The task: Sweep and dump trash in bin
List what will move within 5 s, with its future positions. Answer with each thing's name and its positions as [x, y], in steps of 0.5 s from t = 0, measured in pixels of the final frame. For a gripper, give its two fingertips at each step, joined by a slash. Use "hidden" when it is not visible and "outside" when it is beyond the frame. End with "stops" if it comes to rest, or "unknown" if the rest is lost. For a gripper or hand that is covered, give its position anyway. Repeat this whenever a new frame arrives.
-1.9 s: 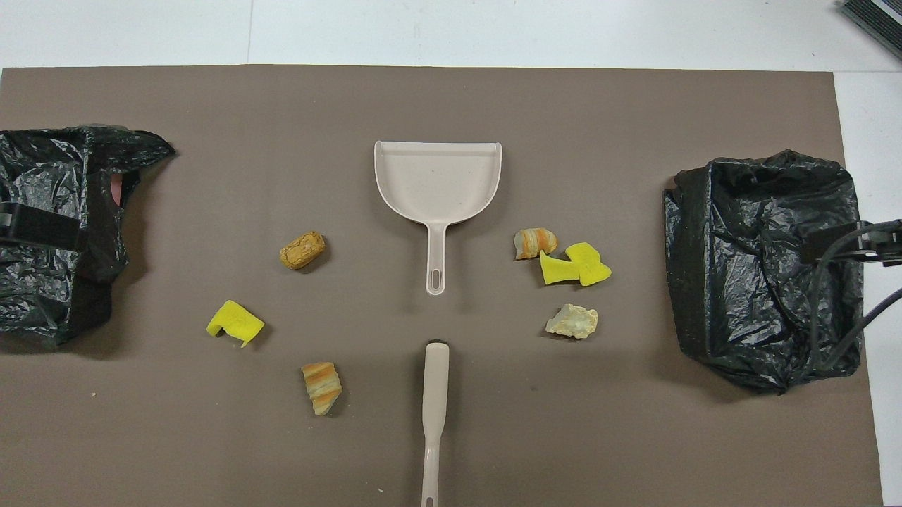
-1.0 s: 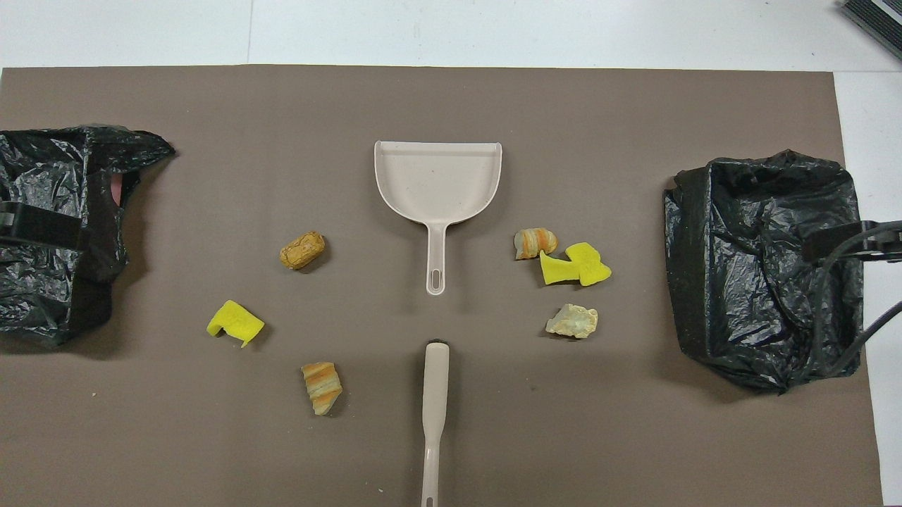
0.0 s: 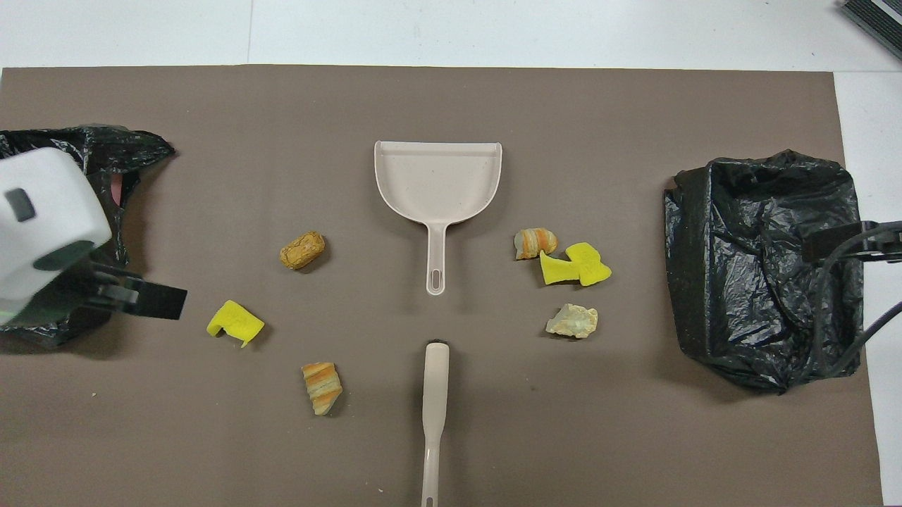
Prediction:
beige hand brush: [434, 422] [434, 422] [434, 422] [434, 422] [433, 422] [427, 418] [385, 370] [293, 267] [260, 198] [263, 216] [254, 252]
robot's left gripper: [295, 371]/[223, 347] [383, 426]/[321, 403] [433, 464]/[377, 447] [444, 475]/[396, 462] [439, 475]/[402, 466] [429, 472]/[414, 468] [374, 411]/[358, 407] [286, 308]/[270, 303] [232, 233]/[220, 223] [219, 234]/[214, 220] [208, 271]/[207, 257]
robot's right gripper: [886, 252]/[808, 252] [886, 253]/[808, 252] [888, 254]/[809, 254] [888, 254]/[810, 254] [887, 257]/[809, 257] [885, 258]/[806, 257] [817, 262]/[739, 268] [625, 255]/[556, 254] [486, 251]/[429, 244] [466, 249]/[413, 245] [458, 259]/[414, 258]

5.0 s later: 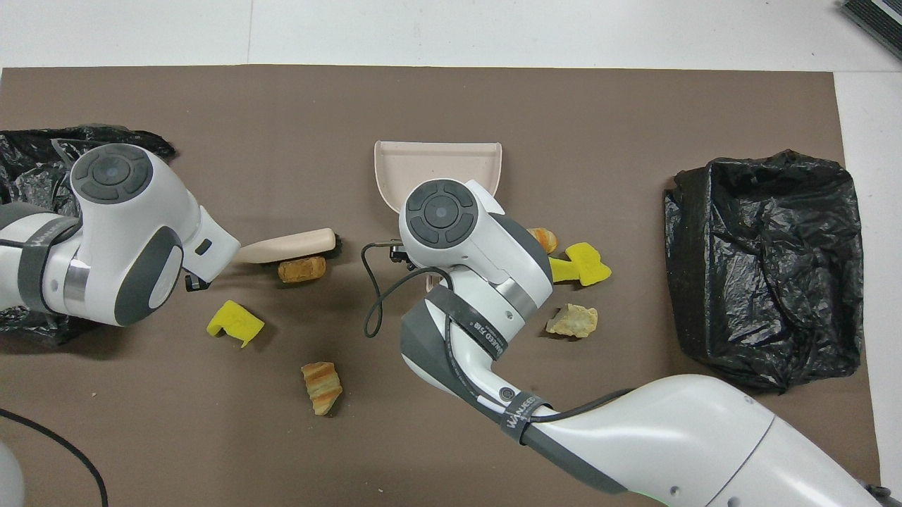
beige dustpan: [437, 201] [437, 201] [440, 196] [431, 201] [433, 325] [436, 356] [427, 358] stops
beige hand brush: [254, 255] [245, 291] [194, 278] [176, 287] [151, 360] [191, 381] [226, 376] [279, 356] [346, 360] [334, 383] [318, 415]
brown nugget-shaped bread: [302, 269] [295, 311] [296, 332] [297, 328] [297, 330] [298, 330] [306, 330] [321, 328] [367, 335] [419, 348] [420, 349]
yellow and green sponge piece: [235, 323] [235, 323] [237, 324] [237, 324] [237, 324] [240, 323] [265, 314] [320, 289] [377, 291] [415, 309] [418, 310]
robot's left gripper: [207, 275]/[206, 261] [188, 326]/[184, 312] [159, 314]/[149, 302] [134, 354]/[119, 349] [144, 403]/[127, 402] [197, 421]/[180, 422] [257, 401]/[242, 402] [313, 398]/[298, 396] [375, 421]/[361, 417] [333, 442]/[315, 441] [334, 473]/[317, 480]
robot's right gripper: [458, 260]/[414, 258] [454, 251]/[422, 252] [449, 246]/[432, 246] [476, 276]/[458, 284] [504, 352]/[495, 370] [511, 360]/[507, 379] [498, 363]/[494, 382] stops

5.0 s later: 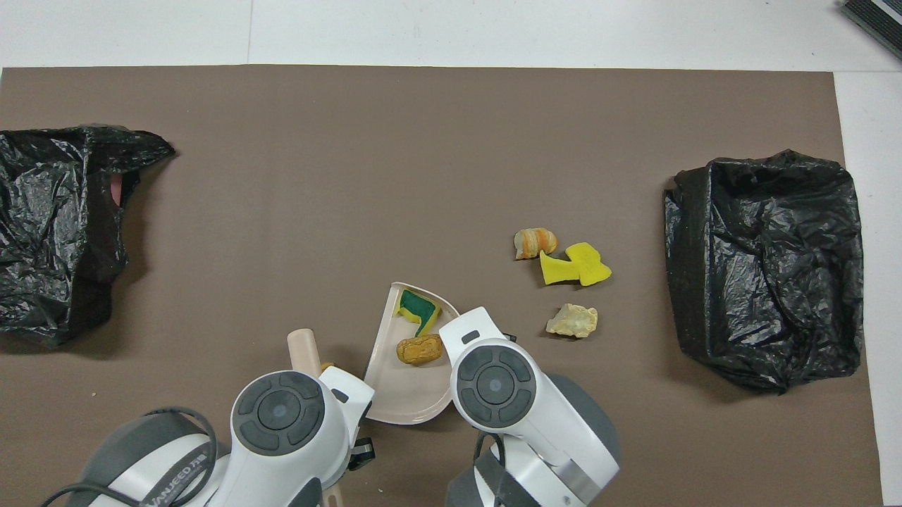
beige dustpan: [426, 361] [426, 361] [426, 361] [426, 361] [427, 359] [489, 324] [573, 306] [775, 283] [818, 281] [839, 283] [840, 287]
beige hand brush: [317, 417] [302, 439] [356, 416] [388, 420] [360, 406] [355, 404] [371, 415] [409, 447] [413, 451] stops
brown nugget-shaped bread: [420, 349] [420, 351] [420, 351] [441, 366] [441, 366] [501, 336] [585, 321] [784, 299] [824, 288] [807, 299] [770, 323]
yellow and green sponge piece: [419, 310] [417, 311] [417, 311] [423, 322] [424, 320] [483, 285] [563, 268] [751, 248] [785, 243] [805, 247] [810, 258]
striped bread wedge: [321, 387] [321, 387] [360, 359] [415, 365] [411, 361] [468, 326] [549, 310] [738, 293] [779, 294] [765, 300] [730, 306]
robot's left gripper: [333, 475]/[316, 482] [335, 483]/[320, 490] [382, 453]/[367, 457] [393, 471]/[378, 469] [358, 456]/[342, 455] [372, 457]/[356, 458] [419, 499]/[403, 501] [414, 500]/[399, 501] [419, 505]/[401, 505] [435, 467]/[380, 462] [356, 344]/[295, 334]
robot's right gripper: [496, 370]/[491, 388] [497, 372]/[492, 389] [497, 372]/[492, 389] [497, 372]/[492, 389] [500, 368]/[495, 386] [606, 334]/[599, 353] [801, 307]/[797, 327] outside outside outside outside

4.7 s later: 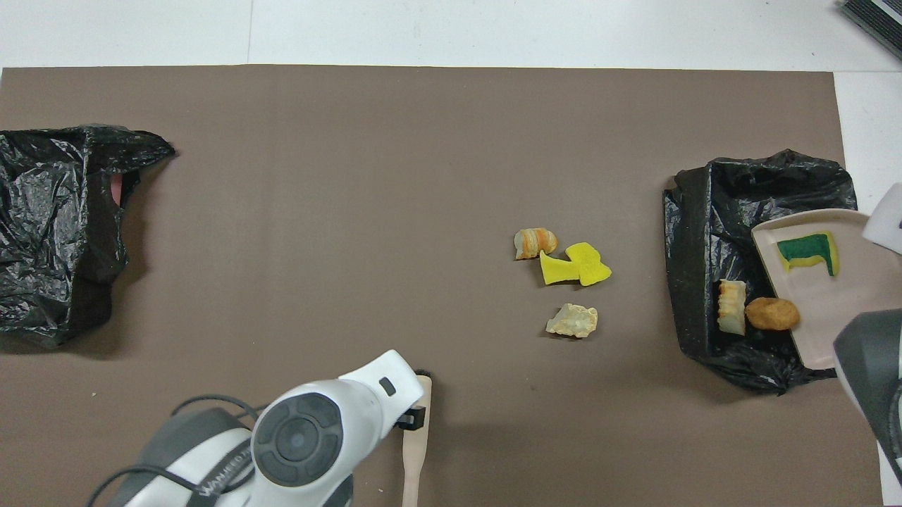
beige dustpan: [840, 286] [840, 289] [852, 295] [855, 315] [855, 312] [856, 318] [836, 334] [745, 325] [592, 298] [482, 276] [432, 250]
brown nugget-shaped bread: [772, 314] [768, 331] [764, 330] [764, 330] [764, 330] [763, 331] [762, 332] hidden hidden [762, 332] [762, 332]
yellow and green sponge piece: [808, 254] [813, 262] [829, 263] [824, 286] [796, 288] [770, 288] [760, 290] hidden [760, 290] stops
robot's left gripper: [404, 407]/[347, 400] [302, 278]/[237, 269] [155, 226]/[74, 211] [99, 243]/[13, 225] [93, 245]/[7, 227] stops
robot's right gripper: outside outside outside outside outside outside outside [776, 369]/[759, 387] [565, 363]/[543, 366] [445, 320]/[426, 319] [418, 295]/[400, 294]

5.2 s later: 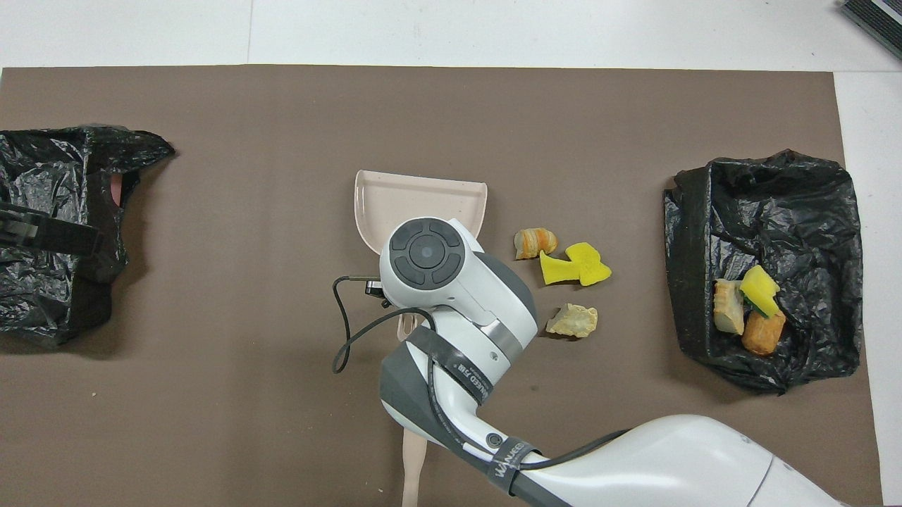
beige dustpan: [417, 234] [416, 237] [416, 238] [416, 238] [416, 238] [416, 238] [418, 235] [423, 228] [404, 249] [414, 269] [424, 276]
beige hand brush: [414, 453] [414, 453] [414, 453] [414, 453] [414, 453] [414, 453] [414, 453] [414, 453] [422, 449] [504, 423] [547, 390]
robot's left gripper: [88, 236]/[0, 219] [101, 235]/[17, 218] [244, 238]/[174, 223] [373, 266]/[314, 259] [431, 294]/[383, 291] [427, 302]/[387, 299] [415, 300]/[397, 297] [371, 286]/[356, 276] [332, 284]/[326, 267] [339, 291]/[336, 274] [362, 304]/[358, 286]
robot's right gripper: [421, 290]/[394, 287] [445, 300]/[392, 296] [472, 368]/[407, 364] [466, 485]/[401, 483] [439, 495]/[380, 494] [436, 494]/[380, 495] [429, 492]/[391, 493] [418, 492]/[403, 493] [430, 489]/[414, 491] [514, 465]/[497, 467] [632, 352]/[616, 356]

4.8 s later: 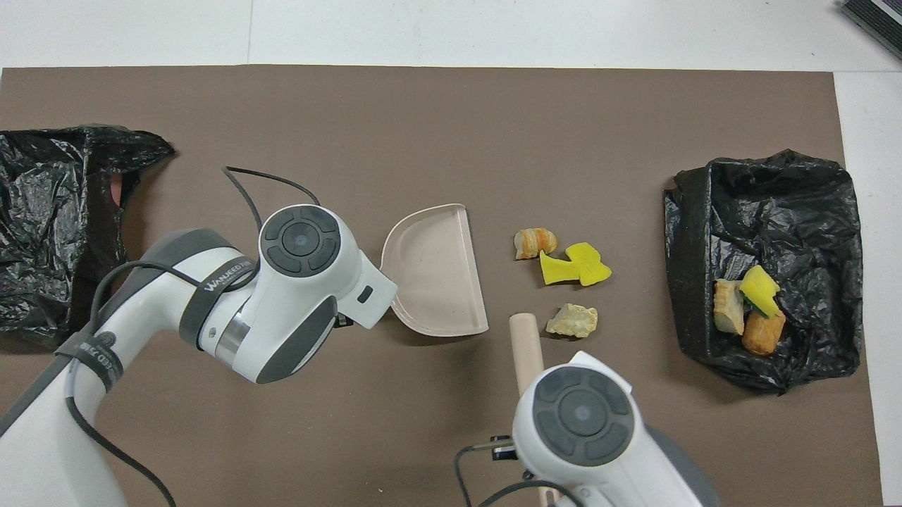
beige dustpan: [420, 273] [430, 281] [441, 289] [437, 293] [425, 286] [417, 281] [414, 280] [411, 281] [408, 284] [407, 289] [407, 314]
beige hand brush: [536, 407] [568, 361] [600, 315] [495, 353] [527, 298] [537, 268] [500, 291] [477, 317] [507, 335] [562, 379] [574, 407]
small striped bread roll: [534, 242] [534, 242] [534, 242] [512, 238] [510, 238] [504, 241] [470, 257] [424, 279] [417, 290] [414, 294] [414, 316]
yellow sponge scrap: [558, 269] [549, 270] [540, 272] [431, 276] [415, 269] [407, 265] [405, 264] [403, 262] [403, 261] [400, 264] [401, 286]
rounded yellow sponge scrap: [589, 263] [578, 266] [567, 269] [451, 304] [484, 275] [499, 259] [462, 273] [434, 288] [470, 292] [527, 338] [543, 356]
pale crumpled scrap: [572, 321] [572, 321] [572, 321] hidden hidden [519, 372] [519, 372] hidden hidden [519, 372] [519, 372]
robot's left gripper: [356, 300]/[353, 283] [364, 308]/[361, 291] [364, 314]/[361, 296] [361, 315]/[359, 298] [352, 311]/[349, 294] [339, 307]/[335, 290] [337, 308]/[334, 290] [337, 303]/[334, 285] [331, 296]/[331, 279] [326, 307]/[328, 289] [328, 329]/[328, 311]
robot's right gripper: [593, 393]/[576, 396] [648, 325]/[633, 328] [598, 339]/[583, 343] [509, 379]/[495, 383] [553, 325]/[538, 331] [561, 276]/[549, 283] [513, 320]/[500, 325] [478, 344]/[463, 345] [554, 385]/[536, 389] [602, 433]/[586, 436] [581, 453]/[565, 454]

